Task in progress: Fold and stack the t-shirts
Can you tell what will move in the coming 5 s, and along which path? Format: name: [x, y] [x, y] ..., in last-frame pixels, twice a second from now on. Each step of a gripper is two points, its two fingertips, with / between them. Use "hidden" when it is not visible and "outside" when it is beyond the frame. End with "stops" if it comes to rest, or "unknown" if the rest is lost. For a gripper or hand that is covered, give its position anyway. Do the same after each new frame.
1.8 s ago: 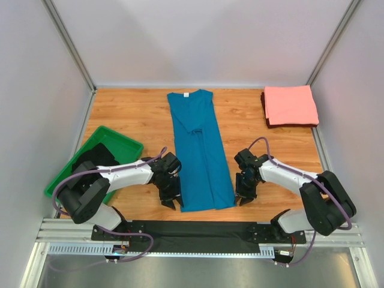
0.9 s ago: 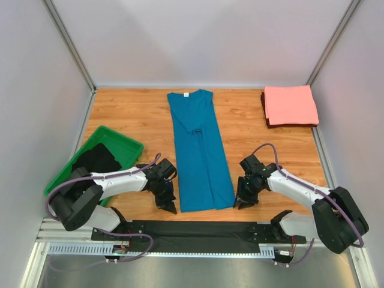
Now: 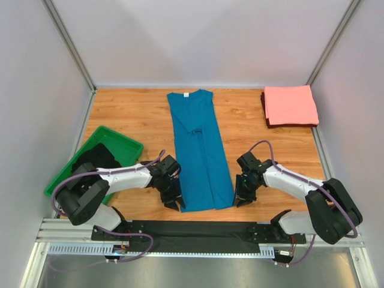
teal t-shirt: [200, 152] [200, 152] [199, 156] [196, 143] [196, 134] [195, 131] stops
robot's left gripper: [179, 209]/[184, 207] [180, 207]/[180, 207] [181, 212]/[181, 212] [184, 175]/[184, 175] [175, 136]/[175, 136] [175, 131]/[175, 131] [172, 130]/[172, 129] [168, 128]/[172, 124] [173, 157]/[178, 154] [174, 166]/[179, 163] [176, 165]/[177, 164]
robot's right gripper: [233, 205]/[236, 206] [234, 204]/[234, 204] [233, 205]/[233, 205] [223, 167]/[223, 167] [222, 129]/[222, 129] [218, 123]/[218, 123] [217, 121]/[218, 121] [224, 131]/[229, 133] [224, 149]/[230, 151] [221, 158]/[227, 160] [224, 158]/[224, 159]

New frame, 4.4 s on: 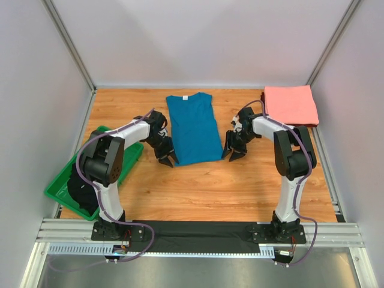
teal t-shirt: [194, 130] [194, 130] [194, 132] [198, 146] [201, 157] stops
robot's left gripper: [174, 166]/[179, 163] [174, 166]/[178, 164] [176, 167]/[176, 167] [173, 182]/[173, 182] [167, 194]/[172, 192] [178, 186]/[182, 184] [167, 194]/[172, 192] [172, 189]/[179, 185] [172, 195]/[180, 190] [174, 196]/[180, 192] [178, 197]/[178, 197]
robot's right gripper: [222, 158]/[229, 160] [223, 158]/[225, 159] [224, 160]/[224, 160] [229, 184]/[229, 184] [229, 195]/[233, 196] [222, 178]/[224, 179] [226, 186]/[229, 186] [230, 186]/[241, 189] [227, 187]/[236, 190] [226, 191]/[232, 194] [231, 195]/[231, 195]

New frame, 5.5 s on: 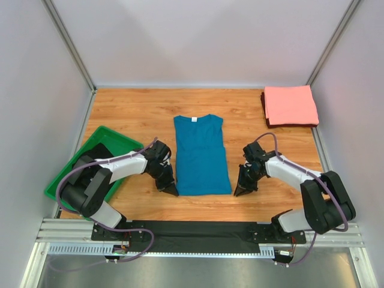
teal t-shirt: [201, 157] [201, 157] [201, 157] [201, 159] [201, 152] [200, 145] [199, 139] stops
robot's left gripper: [178, 195]/[178, 195] [177, 198]/[177, 198] [177, 198]/[177, 198] [176, 195]/[176, 195] [176, 176]/[176, 176] [175, 141]/[175, 141] [173, 125]/[173, 125] [174, 122]/[174, 122] [172, 119]/[175, 116] [175, 122]/[177, 120] [171, 118]/[174, 116]
robot's right gripper: [234, 194]/[236, 195] [227, 191]/[231, 193] [228, 193]/[228, 193] [235, 189]/[235, 189] [234, 164]/[234, 164] [228, 135]/[228, 135] [220, 117]/[220, 117] [217, 117]/[218, 118] [218, 121]/[226, 124] [217, 126]/[224, 129] [216, 127]/[219, 128]

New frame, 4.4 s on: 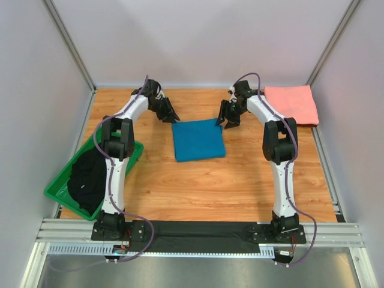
teal t-shirt: [199, 140] [199, 140] [199, 140] [199, 142] [199, 145] [199, 148] [199, 148] [198, 149] [195, 150] [216, 136] [242, 118]
robot's left gripper: [176, 122]/[179, 119] [172, 118]/[175, 116] [169, 119]/[173, 117] [182, 155]/[186, 154] [178, 163]/[181, 162] [170, 159]/[174, 158] [162, 165]/[166, 164] [161, 164]/[165, 163] [160, 165]/[164, 164] [158, 168]/[162, 167] [161, 170]/[165, 169]
robot's right gripper: [217, 125]/[225, 128] [216, 127]/[219, 128] [215, 133]/[223, 136] [221, 151]/[224, 152] [223, 159]/[225, 160] [223, 146]/[232, 149] [214, 138]/[223, 141] [210, 140]/[218, 143] [212, 146]/[212, 146] [229, 124]/[229, 124] [260, 103]/[260, 103]

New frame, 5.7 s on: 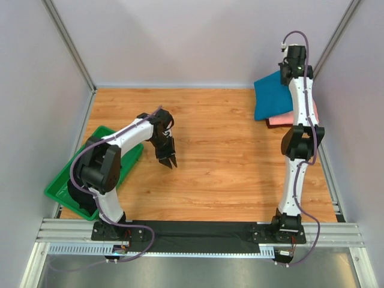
teal t-shirt: [278, 95] [283, 100] stops
robot's left gripper: [172, 167]/[176, 166] [175, 161]/[179, 160] [178, 153]/[182, 152] [176, 158]/[180, 157] stops
robot's right gripper: [290, 83]/[290, 83] [306, 89]/[323, 91] [298, 87]/[312, 96] [298, 106]/[303, 117] [300, 111]/[304, 122] [303, 110]/[305, 118] [306, 109]/[308, 116] [306, 108]/[308, 116] [305, 110]/[307, 118] [307, 110]/[307, 110] [315, 97]/[315, 97]

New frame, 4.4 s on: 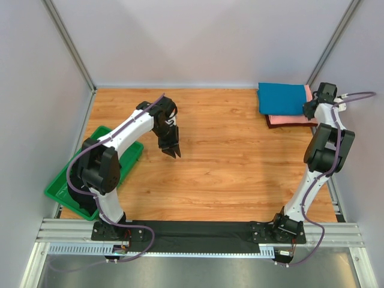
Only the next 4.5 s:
robot's left gripper: [176, 157]/[180, 156] [177, 157]/[180, 156] [177, 157]/[181, 156] [178, 156]/[182, 155] [178, 157]/[182, 156] [180, 145]/[184, 144] [177, 140]/[181, 139] [180, 127]/[185, 126] [160, 130]/[177, 129] [159, 140]/[175, 138]
robot's right gripper: [307, 112]/[307, 112] [314, 97]/[314, 97] [311, 114]/[311, 114] [313, 112]/[313, 112] [315, 112]/[315, 112] [314, 114]/[318, 122] [295, 104]/[306, 121] [275, 99]/[288, 116] [266, 122]/[283, 135] [264, 135]/[282, 149]

